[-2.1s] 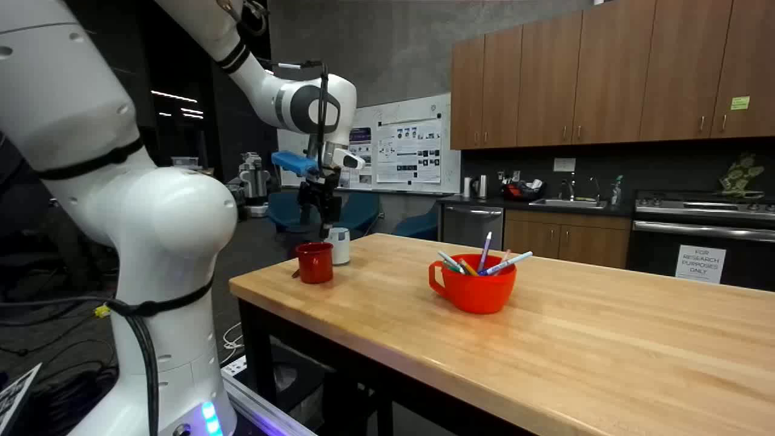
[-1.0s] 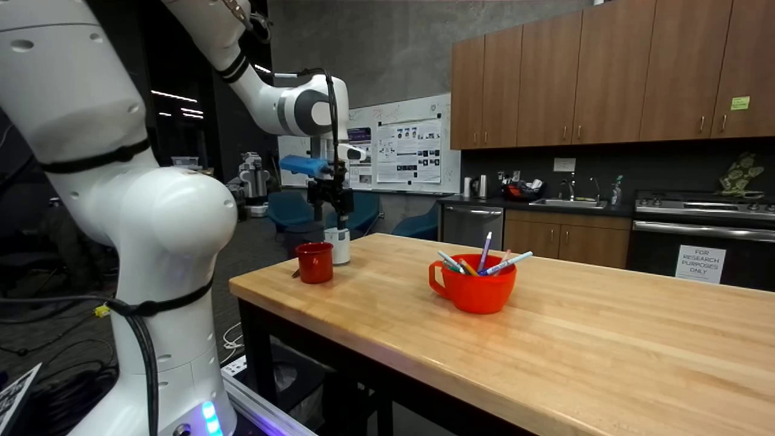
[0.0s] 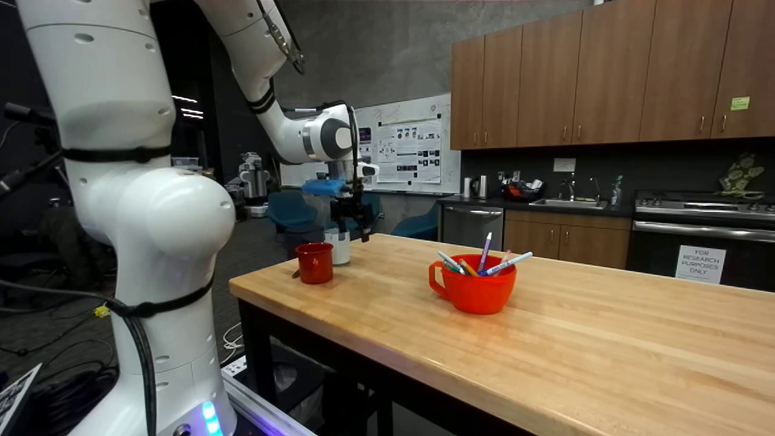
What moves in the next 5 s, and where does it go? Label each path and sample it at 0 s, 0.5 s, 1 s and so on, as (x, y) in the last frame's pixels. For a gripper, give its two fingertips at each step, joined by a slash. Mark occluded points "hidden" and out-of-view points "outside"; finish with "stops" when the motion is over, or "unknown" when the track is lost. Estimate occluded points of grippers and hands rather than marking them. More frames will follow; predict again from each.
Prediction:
white mug: (338, 246) (340, 247) (354, 247) (379, 247) (397, 249) stops
gripper: (364, 241)/(344, 236) (365, 253)/(344, 248) (381, 247)/(362, 244) (404, 247)/(386, 246) (420, 253)/(404, 251) (410, 243)/(394, 237) (414, 231)/(398, 225) (430, 231)/(416, 223) (445, 236)/(430, 225) (455, 248)/(440, 237) (463, 260)/(449, 248)

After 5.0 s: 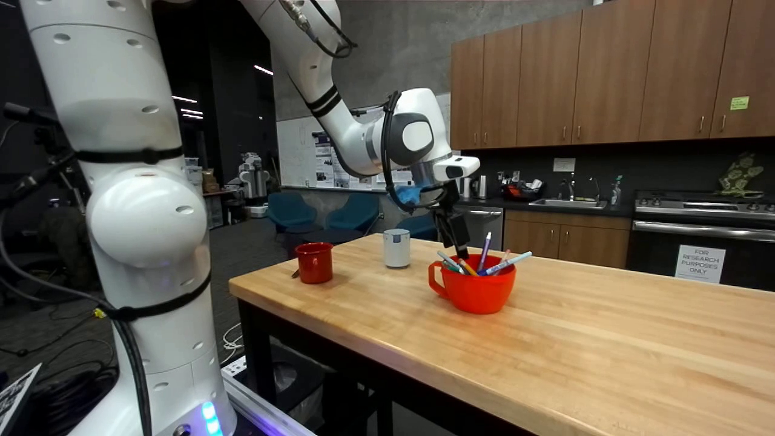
red bowl with handle: (476, 283) (470, 281) (464, 272) stops
light blue marker: (506, 264) (499, 263) (490, 258) stops
yellow marker: (478, 276) (470, 273) (453, 262) stops
gripper: (463, 260)/(449, 248) (459, 269)/(447, 256) (461, 258)/(451, 243) (459, 237)/(448, 223) (450, 222)/(439, 210) (468, 211)/(454, 202) (478, 217)/(463, 211) (493, 220)/(477, 216) (497, 223)/(481, 220) (497, 223)/(481, 220) (507, 228)/(490, 225)

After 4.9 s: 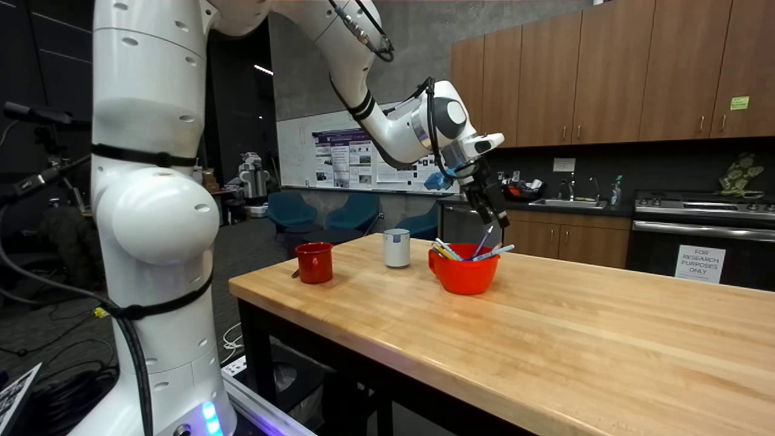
purple marker: (478, 249) (478, 249) (478, 249) (478, 249) (478, 249) (478, 248) (476, 239) (488, 215) (480, 197) (448, 194) (422, 200)
gripper: (504, 227)/(488, 224) (502, 231)/(485, 227) (505, 226)/(488, 223) (506, 234)/(489, 232) (504, 240)/(491, 239) (498, 243)/(495, 243) (502, 234)/(501, 234) (518, 207)/(515, 208) (508, 178)/(506, 178) (471, 182)/(469, 181) (437, 192)/(435, 191)

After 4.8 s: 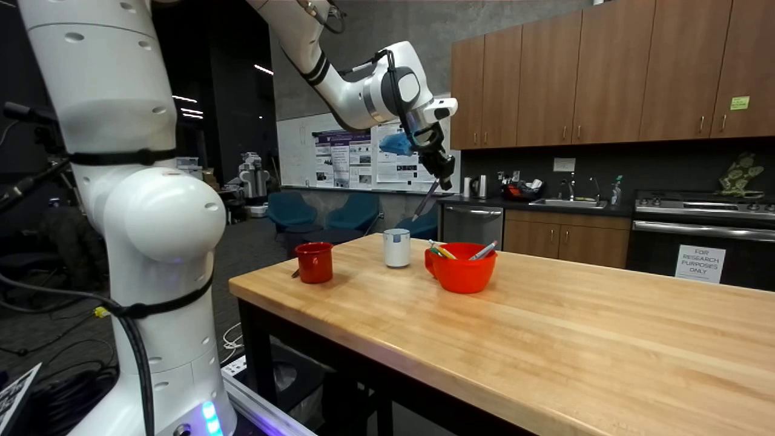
purple marker: (426, 199) (416, 203) (406, 208) (397, 212) (399, 216) (396, 222) (392, 230) stops
gripper: (448, 189)/(446, 189) (428, 191)/(426, 191) (423, 198)/(421, 197) (417, 198)/(415, 198) (416, 199)/(414, 198) (420, 207)/(416, 206) (435, 210)/(418, 205) (494, 207)/(466, 203) (491, 215)/(467, 212) (469, 204)/(455, 201) (464, 217)/(460, 214)

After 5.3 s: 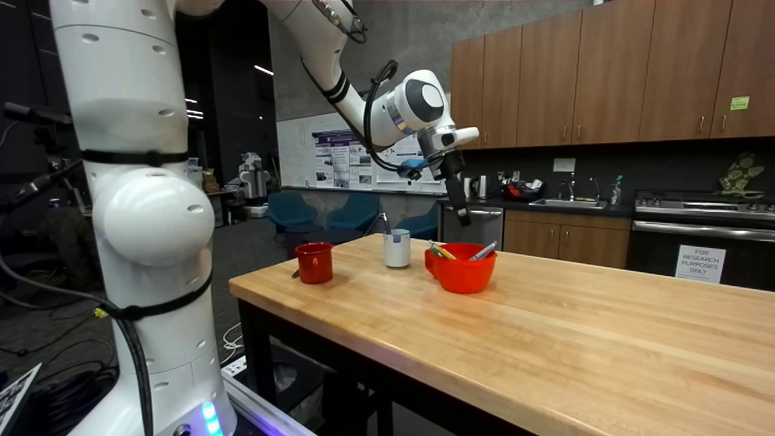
gripper: (467, 226)/(466, 222) (489, 238)/(488, 234) (499, 250)/(499, 245) (506, 252)/(505, 250) (507, 249)/(507, 249) (507, 244)/(506, 241) (508, 238)/(499, 233) (508, 246)/(497, 241) (507, 251)/(501, 248) (506, 242)/(506, 242) (508, 231)/(501, 228)

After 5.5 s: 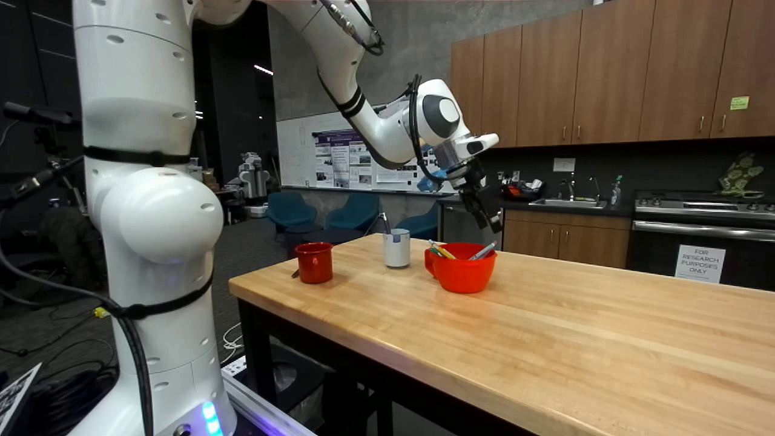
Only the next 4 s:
red-capped marker: (477, 258) (476, 259) (475, 259) (469, 259) (466, 258) (464, 251) (468, 231) (468, 215) (445, 214)
light blue marker: (477, 258) (476, 259) (475, 259) (466, 258) (464, 256) (464, 249) (465, 248) (470, 258) (470, 258)
yellow marker: (454, 259) (454, 259) (454, 259) (438, 246) (436, 248) stops
gripper: (498, 232)/(484, 229) (490, 241)/(475, 236) (493, 248)/(480, 242) (495, 253)/(488, 246) (492, 252)/(490, 250) (490, 243)/(489, 242) (495, 212)/(493, 211) (499, 188)/(498, 187) (471, 192)/(470, 191)

